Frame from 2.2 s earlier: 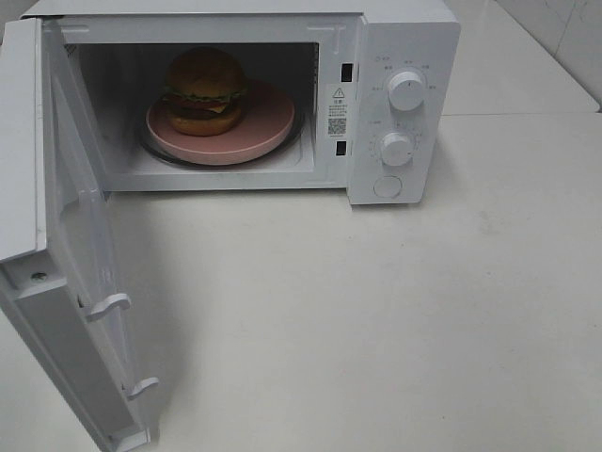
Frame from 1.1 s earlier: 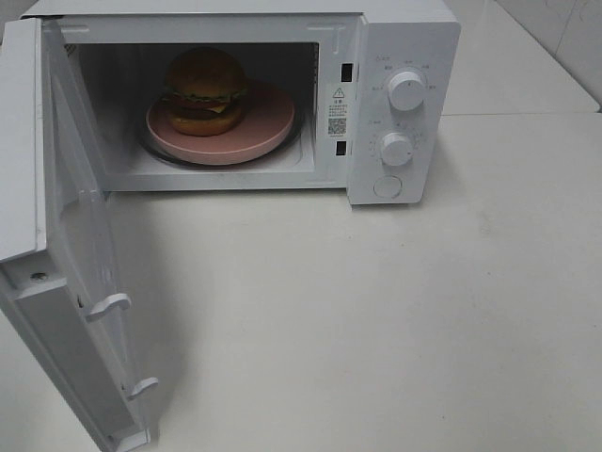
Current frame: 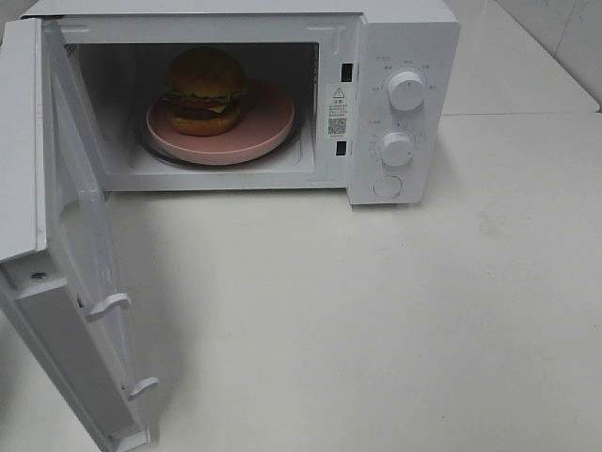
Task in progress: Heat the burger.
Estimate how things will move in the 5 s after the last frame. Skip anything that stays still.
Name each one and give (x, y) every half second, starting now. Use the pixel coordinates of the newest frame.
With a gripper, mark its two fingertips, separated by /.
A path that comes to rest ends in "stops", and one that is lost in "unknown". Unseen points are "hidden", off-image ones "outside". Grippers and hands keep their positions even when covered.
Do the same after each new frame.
white microwave door: (75, 231) (77, 230) (79, 229) (118, 211) (179, 166) (197, 130) (198, 118) stops
left gripper: outside outside outside (79, 153)/(73, 140) (126, 131)/(120, 117) (208, 103)/(202, 90) (267, 81)/(260, 69) (300, 72)/(293, 62) (307, 89)/(298, 81) (320, 148)/(308, 137) (312, 220)/(299, 207)

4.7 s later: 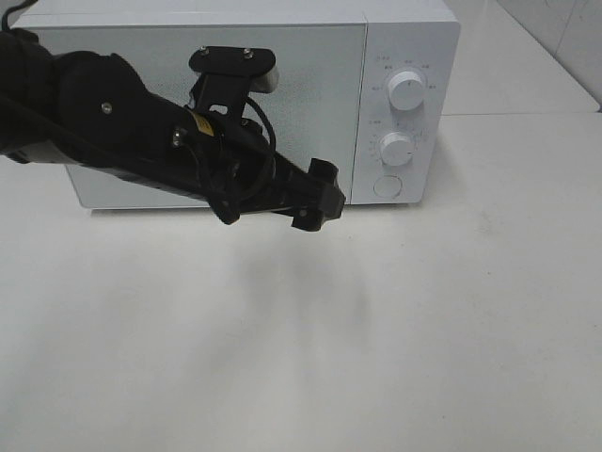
left gripper: (335, 175)/(323, 164) (297, 250)/(284, 235) outside outside outside outside outside outside outside outside outside

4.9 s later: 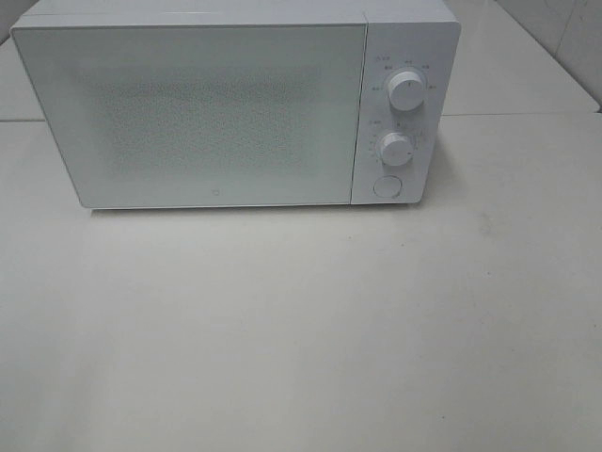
right gripper: outside outside outside outside (568, 129)/(586, 114) (557, 143)/(584, 133) (531, 164)/(565, 157) (481, 192)/(527, 187) (424, 193)/(476, 189) (387, 180)/(441, 178) (387, 174)/(439, 172)

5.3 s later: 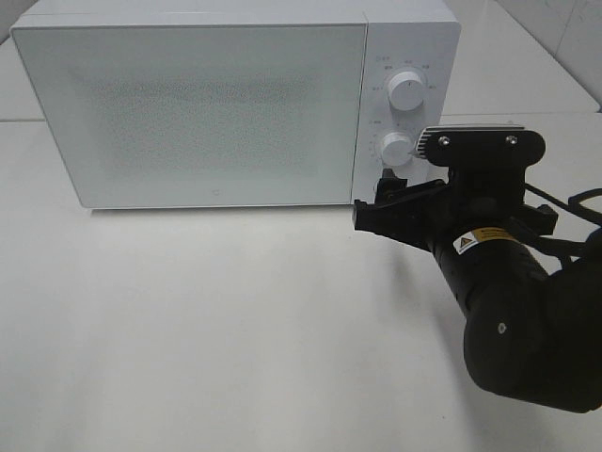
right gripper: (387, 173)/(438, 171) (385, 169)/(435, 167) (383, 165)/(432, 163) (379, 159)/(428, 157) (373, 152)/(422, 151) (368, 145)/(417, 145) (373, 147)/(413, 146) (379, 150)/(412, 149) (380, 145)/(411, 153) (386, 138)/(406, 160) (394, 134)/(397, 163)

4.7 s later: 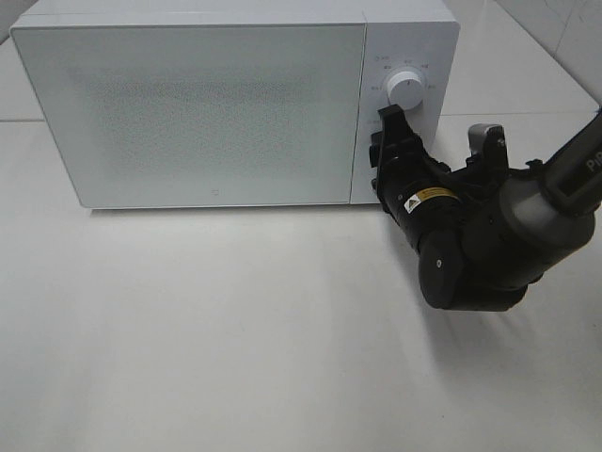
right gripper: (389, 135)/(403, 163) (398, 134)/(393, 164) (393, 141)/(395, 174) (389, 148)/(397, 184) (379, 159)/(398, 193) (370, 188)/(395, 189) (412, 223)/(437, 204) (512, 288)/(541, 267) outside outside outside

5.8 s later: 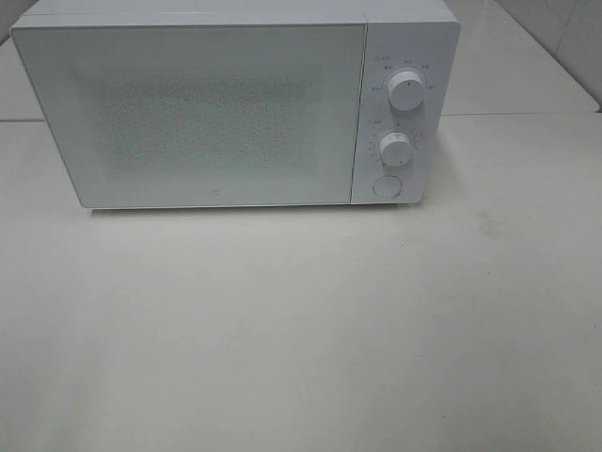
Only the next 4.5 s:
right gripper: outside outside outside outside outside (565, 149)/(590, 140) (496, 184)/(538, 182) (440, 198)/(489, 197) (404, 193)/(455, 195) (419, 193)/(439, 232)

